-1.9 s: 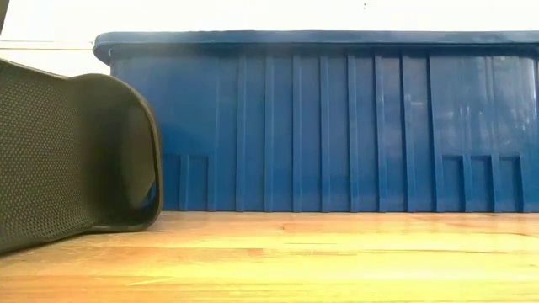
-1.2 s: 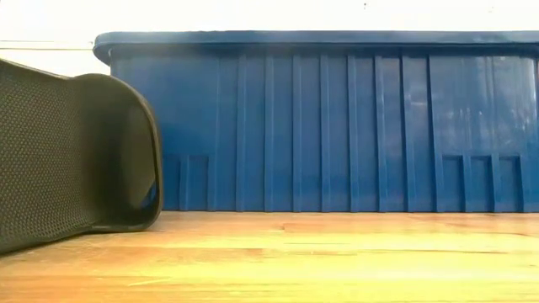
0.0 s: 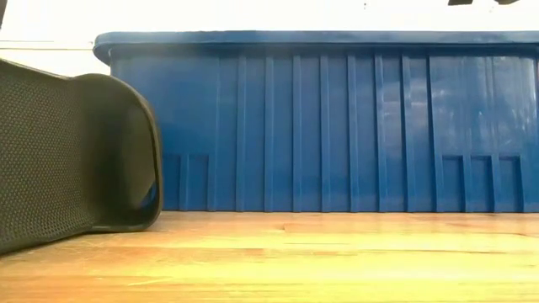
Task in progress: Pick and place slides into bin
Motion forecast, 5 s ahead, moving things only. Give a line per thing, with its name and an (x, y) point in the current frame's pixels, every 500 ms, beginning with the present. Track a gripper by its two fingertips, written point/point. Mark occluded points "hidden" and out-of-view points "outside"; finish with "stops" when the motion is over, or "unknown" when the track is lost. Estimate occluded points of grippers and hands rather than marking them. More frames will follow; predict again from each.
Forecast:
left gripper: outside outside outside outside outside outside outside (291, 47)/(311, 47) (300, 89)/(318, 89) (320, 114)/(339, 114) (318, 132)/(340, 132)

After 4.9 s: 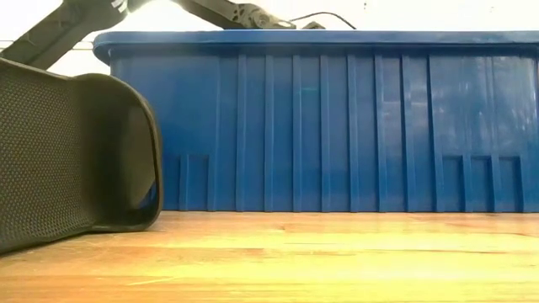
left gripper: (320, 130)/(339, 130) (310, 139)/(344, 139) (303, 134)/(345, 134) (301, 122)/(343, 122) (295, 106)/(337, 106) (280, 68)/(316, 68) outside outside outside outside outside

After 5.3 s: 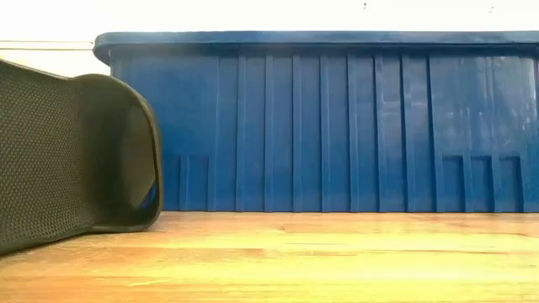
black slide sandal with textured footbed: (72, 153) (72, 153) (72, 153) (72, 153) (75, 154) (81, 154) stops
black slide sandal: (74, 151) (74, 151) (74, 151) (74, 151) (65, 131) (50, 98) (29, 75) (2, 69) hidden hidden hidden

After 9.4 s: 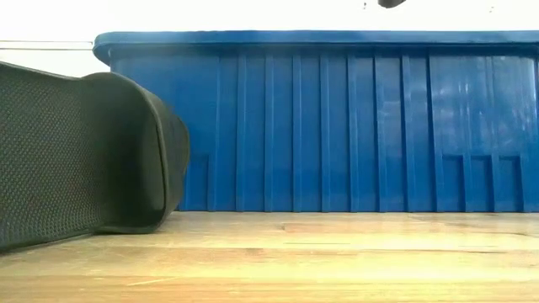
right gripper: outside outside outside outside outside outside outside outside (267, 23)/(271, 0) (261, 25)/(266, 0) (264, 22)/(269, 15)

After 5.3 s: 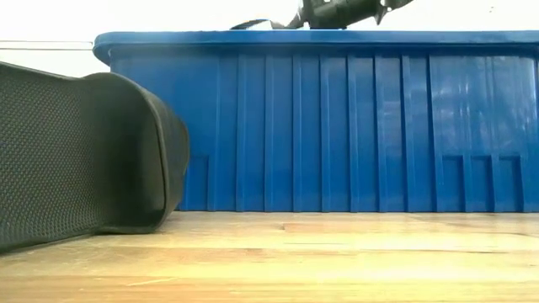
black slide sandal: hidden (259, 6) (248, 10) (241, 8) (236, 8) (224, 16) (217, 21) hidden hidden hidden hidden
left gripper: outside outside outside outside outside outside outside (222, 86)/(243, 86) (224, 112)/(249, 112) (227, 138)/(256, 138) (223, 143)/(265, 143)
right gripper: (270, 23)/(274, 38) (284, 20)/(286, 46) (277, 26)/(280, 55) (275, 24)/(278, 57) (274, 24)/(278, 57) (284, 15)/(284, 54) (290, 10)/(288, 52) outside outside outside outside

